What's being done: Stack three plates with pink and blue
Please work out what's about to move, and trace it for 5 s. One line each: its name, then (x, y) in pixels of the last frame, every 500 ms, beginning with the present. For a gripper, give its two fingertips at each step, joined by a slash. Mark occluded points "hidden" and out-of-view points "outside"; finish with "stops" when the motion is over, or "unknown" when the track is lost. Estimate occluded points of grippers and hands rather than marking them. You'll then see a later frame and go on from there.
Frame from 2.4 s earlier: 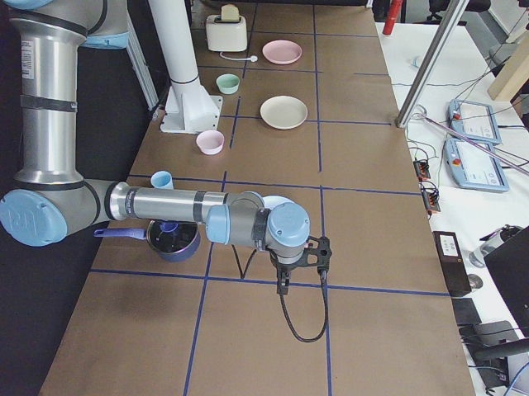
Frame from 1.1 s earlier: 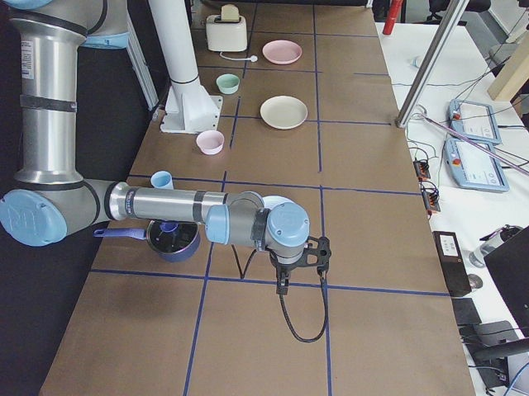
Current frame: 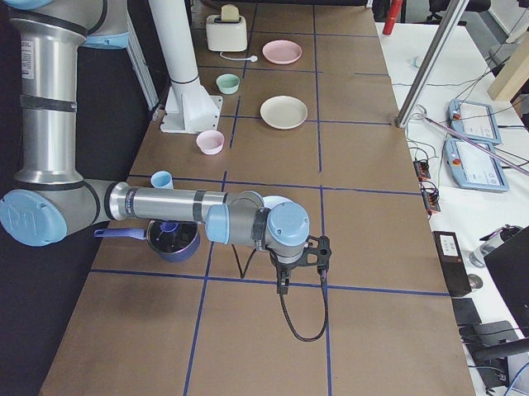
pink plate: (282, 52) (282, 52) (282, 52) (282, 52) (282, 52) (282, 52) (284, 48) (287, 43) (303, 47) (296, 68) (285, 92)
robot's left gripper: outside (300, 1)/(299, 7) (294, 23)/(295, 28) (287, 35)/(288, 40) (283, 40)/(283, 45) (282, 44)/(282, 46) (281, 44)/(281, 44) (284, 36)/(284, 36) (297, 38)/(297, 38) (293, 65)/(293, 65) (277, 88)/(277, 89)
robot's right gripper: (285, 254)/(283, 285) (286, 252)/(284, 283) (287, 250)/(285, 281) (288, 247)/(286, 278) (288, 247)/(286, 277) (288, 247)/(286, 278) (292, 245)/(289, 276) (293, 244)/(291, 274) (295, 243)/(292, 274) (295, 243)/(292, 274) (297, 232)/(293, 262)

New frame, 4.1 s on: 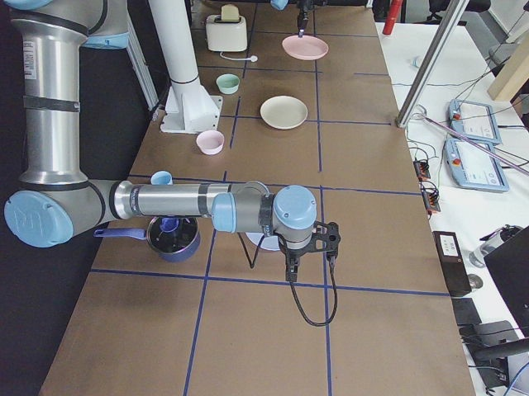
pink plate: (305, 47) (295, 71) (284, 94) (280, 107) (281, 109) stops
blue plate: (274, 223) (274, 223) (274, 223) (274, 223) (274, 223) (274, 223) (274, 223) (274, 223) (274, 223) (274, 223) (279, 213)
robot's left gripper: (298, 40)/(298, 40) (292, 68)/(292, 69) (276, 90)/(276, 90) (273, 95)/(273, 95) (281, 90)/(282, 91) (279, 83)/(282, 88) (277, 68)/(282, 74) (281, 51)/(283, 58) (286, 38)/(286, 45) (290, 31)/(290, 38) (296, 22)/(295, 30)
robot's right gripper: (295, 243)/(292, 274) (295, 243)/(292, 273) (297, 231)/(294, 261) (300, 223)/(297, 252) (299, 225)/(295, 252) (296, 226)/(293, 253) (292, 229)/(289, 254) (287, 233)/(283, 256) (282, 234)/(279, 257) (279, 242)/(277, 255) (278, 244)/(278, 246)

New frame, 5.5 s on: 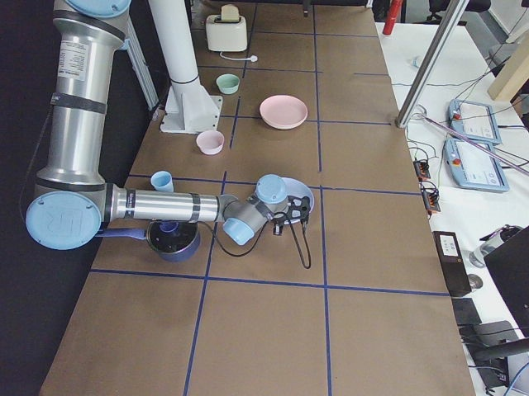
blue plate: (284, 201) (293, 164) (301, 127) (301, 107) (291, 106) (286, 106) stops
robot's left gripper: (306, 9)/(304, 18) (310, 0)/(307, 9) outside/(305, 7) outside/(303, 6) outside/(302, 6) outside/(302, 6) outside/(302, 6) outside/(302, 6) (304, 0)/(301, 6) outside/(301, 1) outside/(297, 2)
robot's right gripper: (282, 222)/(282, 223) (300, 175)/(300, 176) (303, 140)/(303, 141) (296, 122)/(296, 123) (285, 121)/(285, 121) (282, 120)/(282, 121) (283, 115)/(283, 120) (288, 108)/(286, 125) (300, 117)/(299, 134) (309, 141)/(312, 159) (308, 180)/(313, 201)

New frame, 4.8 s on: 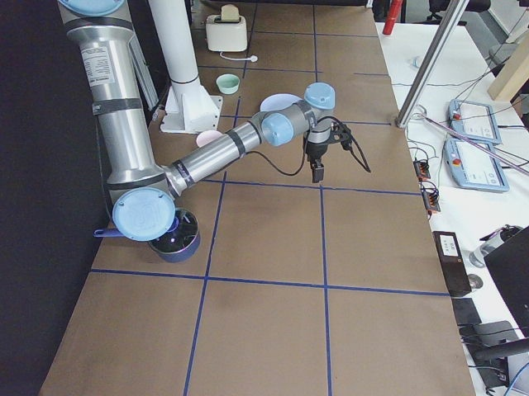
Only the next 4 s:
robot's right gripper: (310, 161)/(315, 181) (302, 201)/(307, 226) (286, 247)/(289, 277) (278, 261)/(279, 292) stops

